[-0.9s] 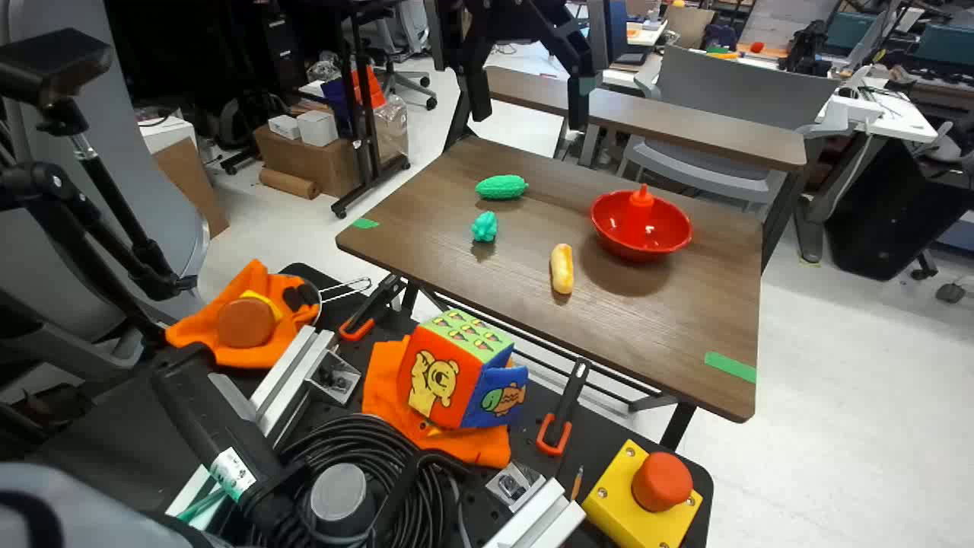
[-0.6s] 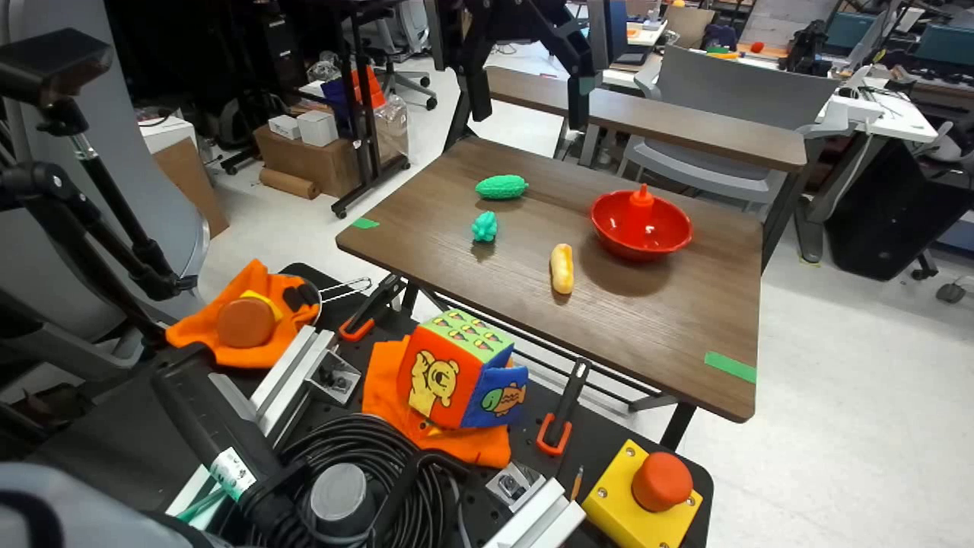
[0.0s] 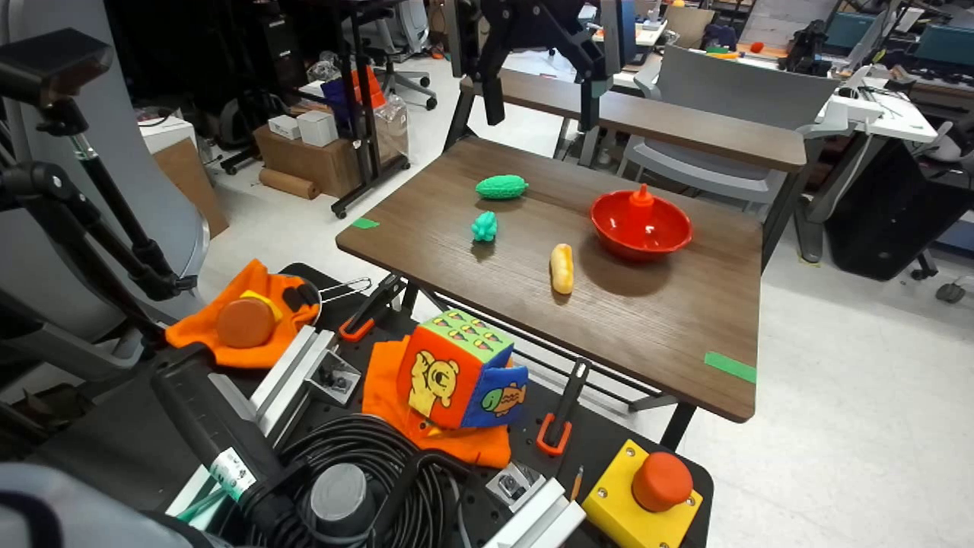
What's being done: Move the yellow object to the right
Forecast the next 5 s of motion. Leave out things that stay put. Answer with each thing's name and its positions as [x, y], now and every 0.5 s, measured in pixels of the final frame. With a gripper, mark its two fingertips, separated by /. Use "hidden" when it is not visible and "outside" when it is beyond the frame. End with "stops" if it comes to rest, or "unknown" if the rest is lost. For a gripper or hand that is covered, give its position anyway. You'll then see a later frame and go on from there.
yellow toy bread roll: [562, 268] [562, 268] [562, 268] [562, 268] [562, 268] [562, 268] [561, 267] [560, 264] [582, 257] [648, 255] [706, 257]
black two-finger gripper: [496, 123]/[589, 131] [543, 161]/[626, 165] [542, 198]/[612, 202] [519, 220]/[583, 232] [516, 236]/[575, 254] [528, 251]/[583, 270] [536, 268]/[579, 282] [549, 268]/[573, 276] [568, 260]/[595, 267] [631, 257]/[662, 268] [688, 258]/[721, 273]

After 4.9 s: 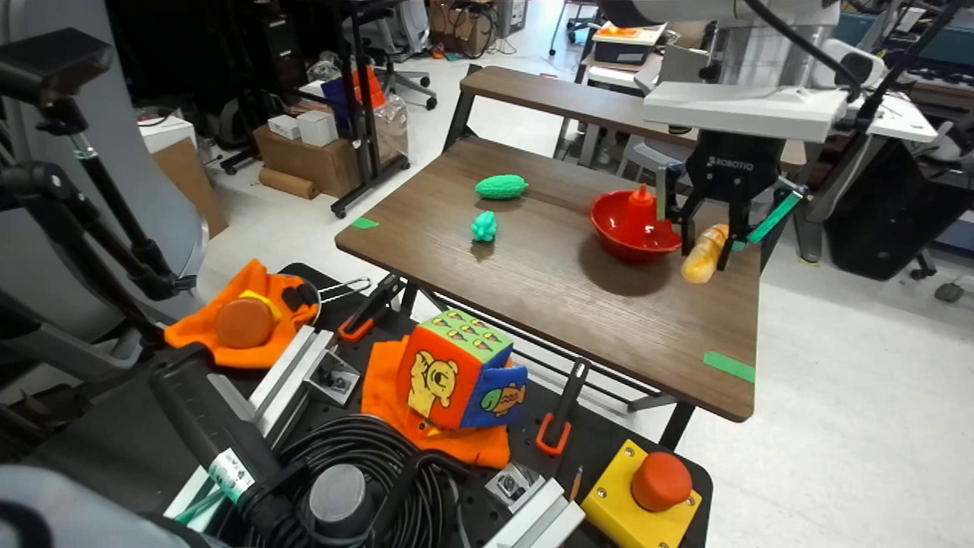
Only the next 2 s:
yellow toy bread roll: [705, 253] [712, 282] [720, 311] stops
black two-finger gripper: [686, 254]/[720, 269] [695, 284]/[726, 297] [703, 314]/[733, 324] [693, 298]/[760, 317] [710, 265]/[796, 281]

